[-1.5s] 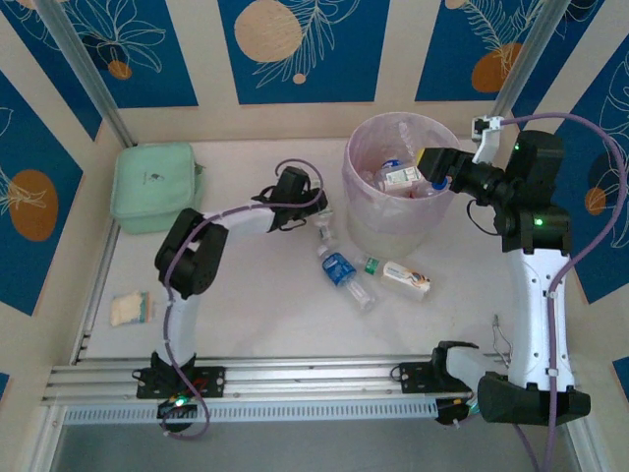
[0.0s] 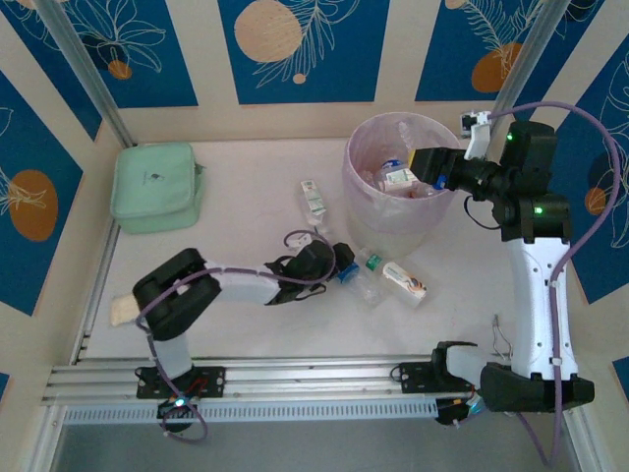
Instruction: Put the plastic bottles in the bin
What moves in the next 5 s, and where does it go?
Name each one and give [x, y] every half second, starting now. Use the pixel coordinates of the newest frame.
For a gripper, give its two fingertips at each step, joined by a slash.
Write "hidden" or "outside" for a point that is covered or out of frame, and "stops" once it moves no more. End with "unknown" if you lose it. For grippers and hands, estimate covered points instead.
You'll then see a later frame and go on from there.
clear bottle with blue label: [354, 277] [337, 260] [321, 243] [315, 232] [317, 225] [336, 193] [366, 144] [376, 133] [371, 148] [367, 156] [363, 159]
robot's left gripper: [325, 272]/[348, 255] [333, 269]/[343, 260] [304, 225]/[317, 226] [308, 212]/[318, 220] [311, 209]/[320, 216] [277, 197]/[310, 210] [264, 243]/[295, 245] [261, 244]/[291, 243] [259, 245]/[288, 243] stops
robot's right gripper: [412, 155]/[433, 156] [412, 155]/[433, 156] [372, 177]/[387, 173] [327, 196]/[345, 189] [315, 197]/[324, 193] [348, 136]/[353, 134] [405, 83]/[414, 82] [374, 124]/[383, 121] [366, 127]/[376, 124] [374, 138]/[382, 138] [363, 136]/[371, 138]

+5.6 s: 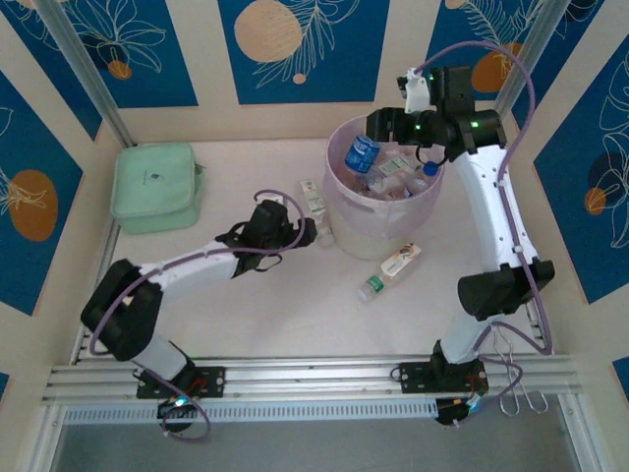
clear bottle with blue label: [358, 163] [350, 160] stops
tea bottle with orange-white label and green neck: [391, 271] [391, 271] [391, 271] [391, 271] [391, 271] [391, 271] [394, 268] [410, 241] [402, 194] [395, 147] [381, 147]
square clear bottle with white label: [393, 169] [389, 170] [383, 169] [383, 168] [383, 168] [383, 168] [383, 168] [383, 168] [381, 170] [380, 171] hidden
clear ribbed bottle: [389, 150] [383, 147] [379, 143] [378, 142] [378, 142] [378, 142] [378, 142] [378, 142] [378, 142] [378, 142] [385, 139]
robot's left gripper: [277, 230]/[308, 226] [286, 224]/[315, 217] [291, 218]/[316, 210] [298, 213]/[316, 205] [281, 213]/[301, 206] [272, 181]/[299, 172] [306, 162]/[338, 157] [310, 168]/[342, 163] [310, 167]/[342, 163] [308, 168]/[341, 164] [303, 168]/[337, 165]
robot's right gripper: [370, 127]/[394, 128] [357, 140]/[365, 140] [361, 136]/[377, 135] [404, 151]/[423, 153] [428, 219]/[453, 234] [399, 263]/[417, 288] [388, 260]/[403, 279] [417, 233]/[430, 244] [457, 166]/[478, 171] [388, 134]/[404, 124] [374, 171]/[386, 160]

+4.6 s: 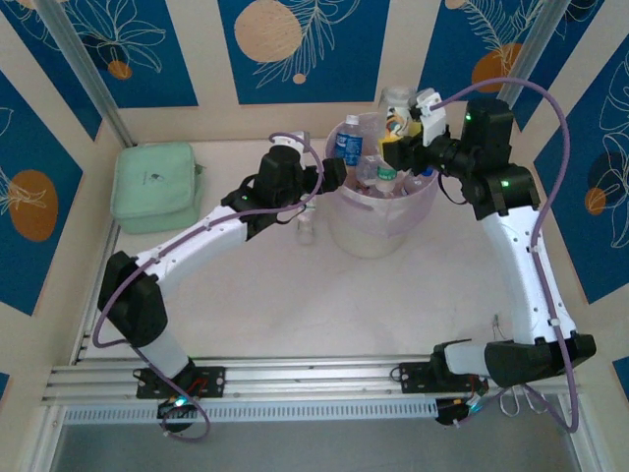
tea bottle with orange-white label and green neck: [393, 138] [377, 149] [362, 161] [366, 165] [369, 171] [371, 177] [374, 185] stops
clear bottle with white-green label: [307, 208] [307, 208] [307, 208] [307, 208] [307, 208] [307, 208] [307, 208] [305, 208] [297, 204] [276, 191] [262, 180]
clear ribbed bottle: [378, 142] [386, 138] [394, 135] [395, 136] hidden hidden [396, 136] stops
robot's left gripper: [307, 168]/[340, 165] [303, 168]/[337, 165] [295, 169]/[329, 166] [277, 177]/[312, 175] [263, 205]/[298, 201] [268, 212]/[302, 207] [277, 221]/[309, 217] [284, 217]/[313, 212] [290, 218]/[308, 215] [279, 217]/[294, 214] [252, 203]/[267, 199]
robot's right gripper: [384, 141]/[399, 131] [374, 174]/[385, 163] [361, 183]/[374, 167] [359, 150]/[382, 129] [339, 142]/[352, 132] [330, 153]/[347, 146] [354, 130]/[385, 123] [402, 135]/[431, 135] [403, 160]/[428, 163] [411, 165]/[439, 170] [327, 168]/[353, 155]

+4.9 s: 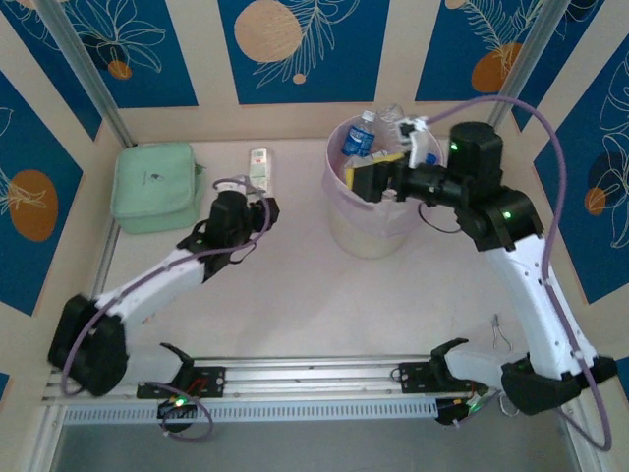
clear bottle with blue label: [355, 149] [355, 149] [355, 149] [355, 149] [354, 150] [343, 153] stops
tea bottle with orange-white label and green neck: [374, 185] [374, 185] [374, 185] [374, 185] [374, 185] [372, 186] [365, 185] [358, 185] [353, 184] [350, 184] [346, 182]
clear bottle with white-green label: [259, 180] [281, 177] [311, 169] [440, 101] [454, 99] [426, 109] [415, 124] [405, 139] [403, 142] stops
clear bottle with blue cap: [419, 177] hidden hidden [419, 177] [419, 177] [417, 182] [406, 192] [396, 202] stops
clear ribbed bottle: [396, 135] hidden hidden [396, 135] [395, 136] [380, 147] [380, 146] [379, 145] [378, 146] [375, 148] [373, 150]
robot's left gripper: [257, 206]/[271, 202] [275, 201]/[287, 203] [298, 201]/[313, 205] [300, 203]/[326, 204] [311, 206]/[337, 203] [308, 198]/[330, 191] [298, 189]/[320, 180] [293, 184]/[317, 175] [303, 134]/[333, 133] [322, 156]/[359, 171] [299, 155]/[336, 162]
robot's right gripper: [350, 171]/[377, 162] [274, 166]/[301, 155] [302, 154]/[317, 153] [447, 89]/[472, 90] [463, 83]/[482, 88] [430, 94]/[448, 96] [401, 135]/[419, 135] [401, 129]/[418, 129] [416, 109]/[434, 106] [402, 129]/[418, 124] [395, 134]/[410, 129]

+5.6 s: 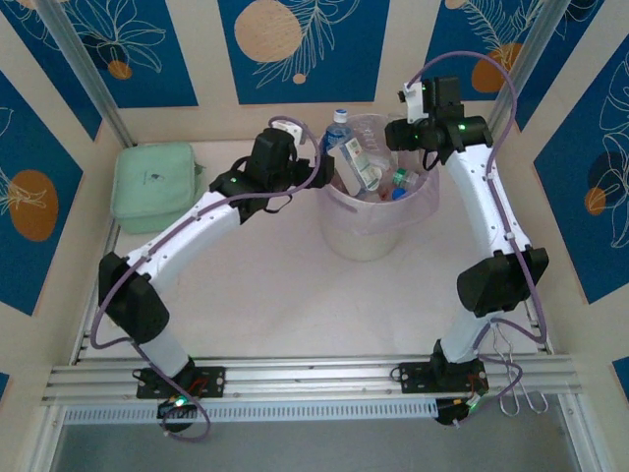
white bin with pink liner: [372, 187] [372, 187] [371, 187] [371, 187] [371, 187] [361, 186] [318, 181] [308, 179] stops
clear bottle with blue label: [338, 150] [339, 151] [339, 151] [340, 151] [340, 150] [330, 150] [287, 146] [276, 145] stops
tea bottle with orange-white label and green neck: [345, 174] [341, 176] [341, 176] [342, 177] [340, 175] [330, 174] [286, 170] [275, 168] stops
clear bottle with white-green label: [401, 146] [401, 145] [399, 144] [397, 144] [402, 142] [393, 140] [349, 131] [337, 130] stops
clear bottle with blue cap: [392, 202] [389, 203] [388, 204] [388, 204] [388, 204] [378, 202] [332, 196] [321, 194] stops
square clear bottle with white label: [359, 165] [353, 170] [353, 170] [357, 166] [356, 165] [346, 164] [302, 159] [290, 157] stops
clear ribbed bottle: [371, 150] [373, 147] [373, 147] [372, 148] [371, 148] [361, 147] [318, 140] [307, 138] stops
robot's left gripper: [293, 160]/[329, 164] [284, 161]/[320, 166] [295, 152]/[331, 156] [302, 147]/[337, 149] [285, 151]/[322, 155] [213, 187]/[253, 188] [153, 246]/[194, 239] [157, 245]/[195, 239] [175, 232]/[210, 230] [179, 224]/[214, 223] [185, 225]/[220, 227]
robot's right gripper: [393, 136]/[413, 131] [386, 128]/[417, 122] [386, 127]/[407, 124] [384, 130]/[407, 128] [409, 132]/[445, 137] [397, 165]/[429, 173] [338, 164]/[366, 166] [408, 178]/[442, 186] [408, 197]/[441, 201] [414, 188]/[449, 192] [406, 222]/[439, 225]

